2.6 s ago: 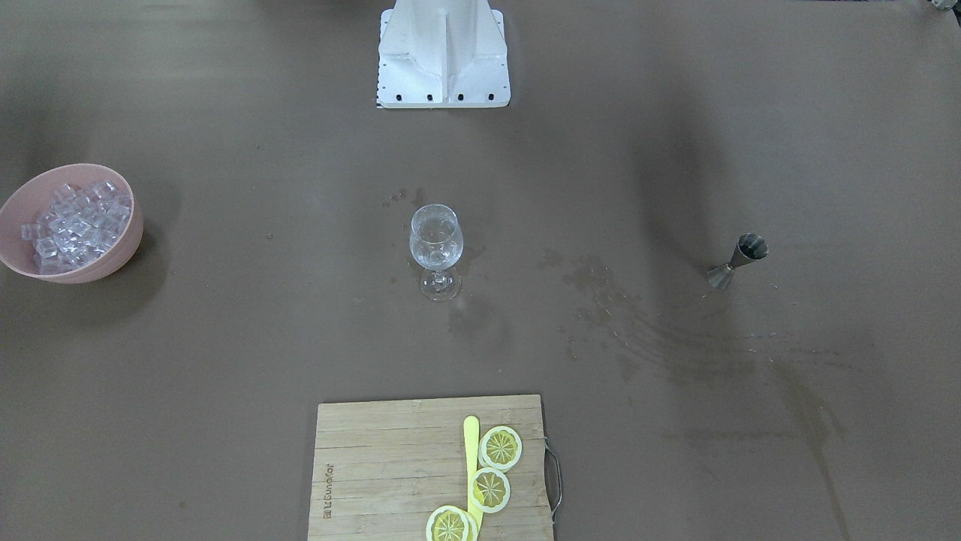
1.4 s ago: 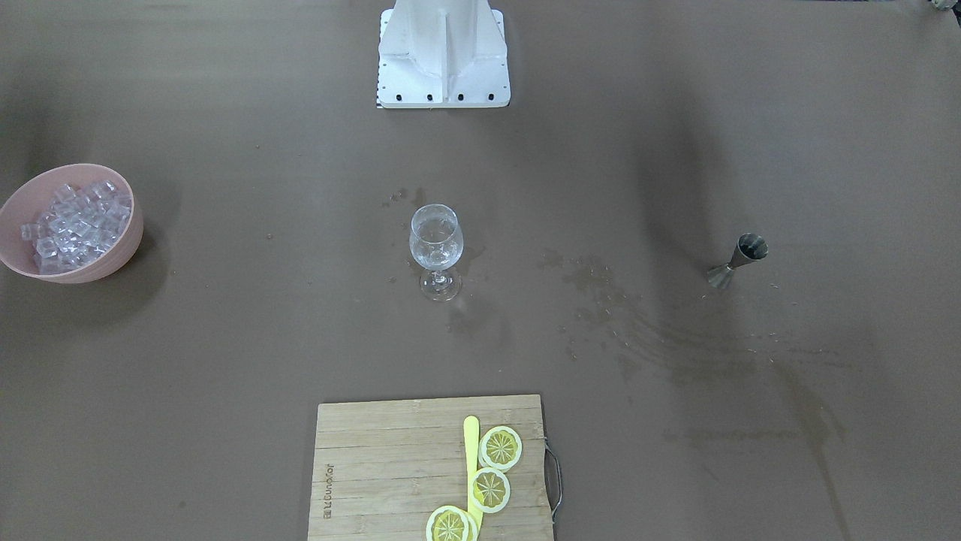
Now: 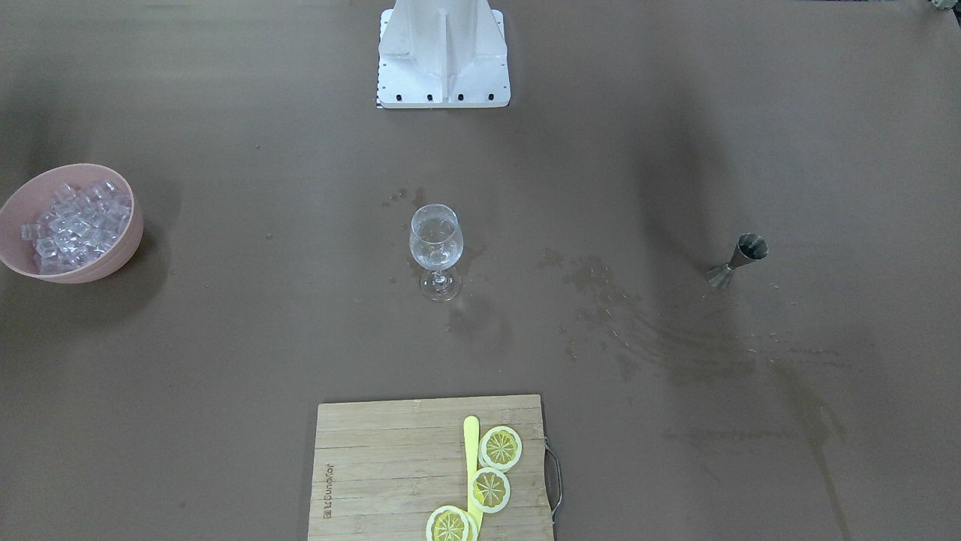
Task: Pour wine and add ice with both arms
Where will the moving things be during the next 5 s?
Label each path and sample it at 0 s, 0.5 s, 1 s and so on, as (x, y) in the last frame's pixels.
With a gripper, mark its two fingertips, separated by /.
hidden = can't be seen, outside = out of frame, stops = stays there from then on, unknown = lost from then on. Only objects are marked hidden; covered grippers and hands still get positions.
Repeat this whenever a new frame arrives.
robot's left gripper: outside outside outside outside/(957, 208) (926, 198)/(862, 194) (875, 191)/(807, 183) (833, 191)/(770, 182) (819, 186)/(764, 180) (812, 186)/(756, 185) (782, 191)/(731, 193) (768, 201)/(718, 205)

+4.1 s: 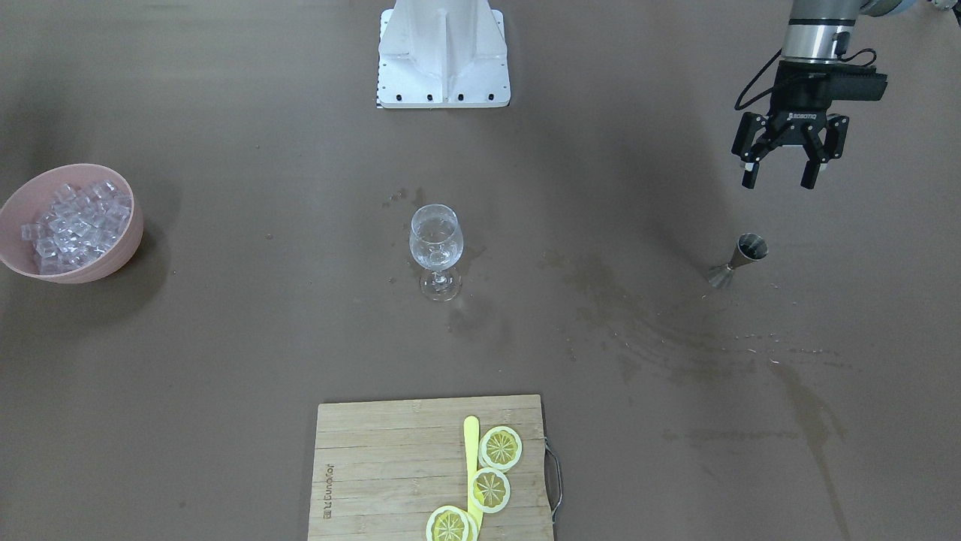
robot's left gripper: (804, 189)/(748, 189) (776, 192)/(725, 195) (765, 207)/(715, 210) (754, 222)/(706, 224) (749, 233)/(701, 236) (751, 242)/(703, 245) (754, 248)/(707, 252) (748, 251)/(705, 253) (747, 251)/(702, 255) (755, 255)/(710, 259) (762, 260)/(715, 265)

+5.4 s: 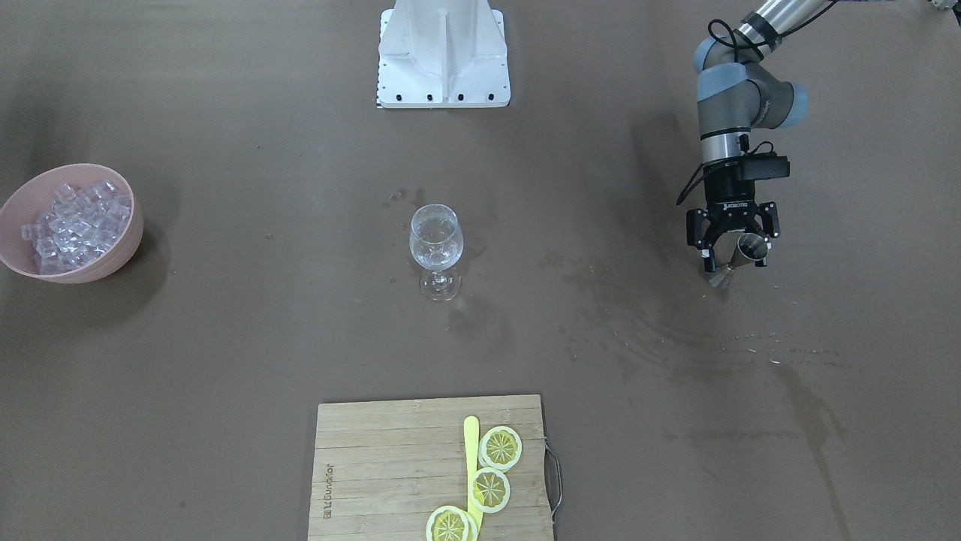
steel jigger: (739, 258) (739, 258) (739, 258) (739, 259) (739, 260) (741, 260) (742, 261) (701, 252) (660, 243) (618, 231) (574, 215)
robot's left gripper: (759, 267)/(712, 272) (761, 273)/(714, 279) (753, 280)/(721, 284) (748, 283)/(727, 285) (746, 283)/(730, 285) (743, 283)/(731, 285) (740, 285)/(730, 286) (718, 281)/(707, 281) (660, 273)/(649, 271) (604, 263)/(591, 259) (561, 250)/(548, 245)

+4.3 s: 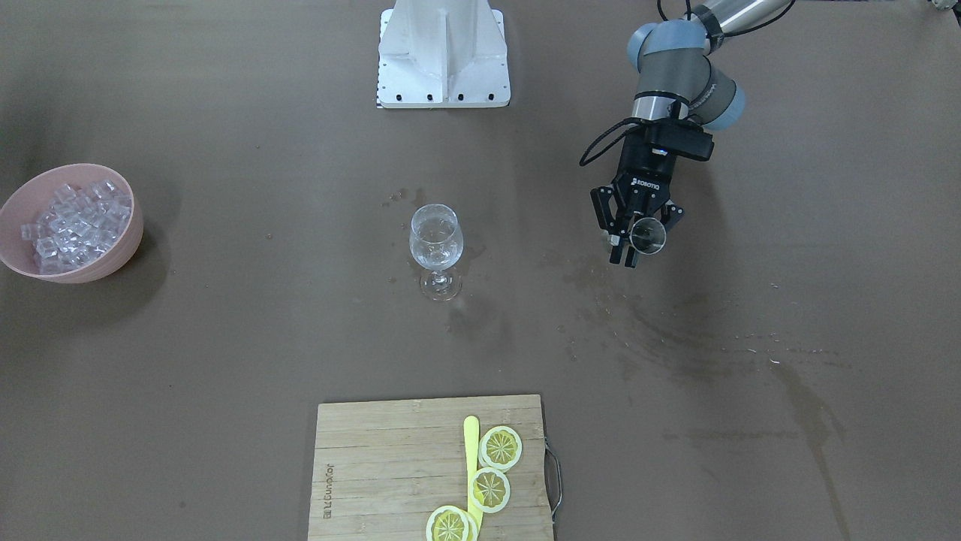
steel jigger: (637, 237) (593, 222) (549, 206) (525, 188) (514, 172) (506, 159) (497, 151) (487, 160) (478, 168) (475, 175) (475, 176)
robot's left gripper: (629, 269)/(617, 266) (582, 256)/(569, 251) (533, 241)/(520, 235) (508, 221)/(497, 213) (502, 213)/(491, 205) (493, 203)/(482, 195) (493, 193)/(481, 185) (490, 202)/(479, 195) stops

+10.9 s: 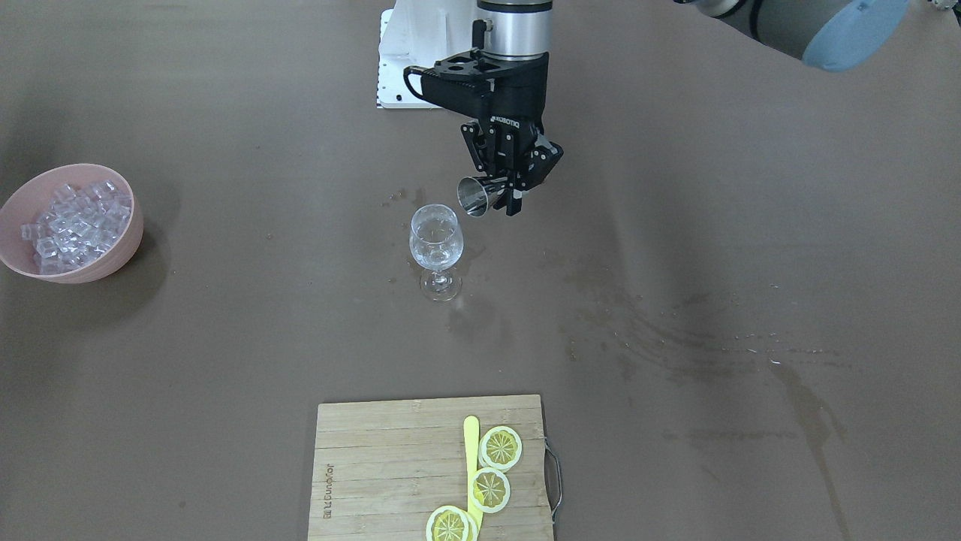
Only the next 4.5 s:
steel jigger: (490, 194) (565, 219) (640, 244) (702, 269) (746, 292) (767, 301) (779, 304) (788, 306) (778, 305) (770, 307)
robot's left gripper: (513, 216)/(502, 211) (559, 241)/(546, 236) (640, 270)/(625, 267) (704, 296)/(689, 294) (737, 317)/(724, 315) (767, 331)/(754, 330) (798, 335)/(786, 335) (784, 332)/(772, 332) (777, 331)/(765, 331) (772, 333)/(761, 334)

